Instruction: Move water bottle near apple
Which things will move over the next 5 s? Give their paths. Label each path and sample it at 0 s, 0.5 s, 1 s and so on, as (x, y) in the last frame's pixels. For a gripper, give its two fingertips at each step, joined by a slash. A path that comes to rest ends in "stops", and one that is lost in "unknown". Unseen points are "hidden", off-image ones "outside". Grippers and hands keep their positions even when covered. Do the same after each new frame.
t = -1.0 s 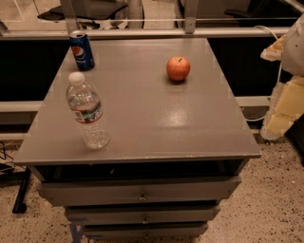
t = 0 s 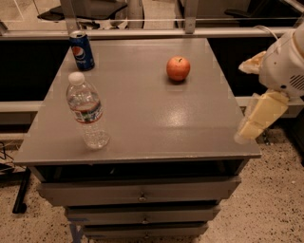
clear plastic water bottle: (88, 112) (88, 112) (88, 112) (88, 112) (88, 112) (88, 112) (87, 111) (87, 110) (91, 103) (118, 88) (144, 78)
robot gripper with yellow fingers: (240, 67)/(238, 139) (205, 76)/(202, 142) (170, 86)/(165, 145) (144, 92)/(138, 147) (137, 92)/(130, 149) (119, 93)/(111, 152) (104, 97)/(95, 147) (90, 101)/(81, 137) (88, 97)/(81, 125) (115, 82)/(107, 110) (141, 73)/(132, 102)

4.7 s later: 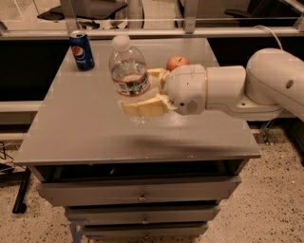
clear plastic water bottle: (132, 81) (150, 77) (190, 61) (219, 48) (228, 43) (227, 46) (224, 49) (219, 52) (213, 54) (210, 54) (209, 53)
robot gripper with yellow fingers: (129, 76)/(121, 104) (147, 72)/(138, 100) (188, 58)/(176, 85) (216, 47)/(201, 69) (224, 44)/(210, 62) (224, 46)/(212, 62) (222, 49)/(210, 64) (218, 52)/(206, 66) (212, 53)/(200, 66) (209, 53)/(198, 66) (208, 53)/(194, 71)

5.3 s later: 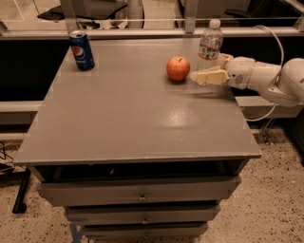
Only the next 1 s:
robot gripper with yellow fingers: (207, 53)/(192, 76) (214, 48)/(198, 82) (224, 47)/(209, 82)

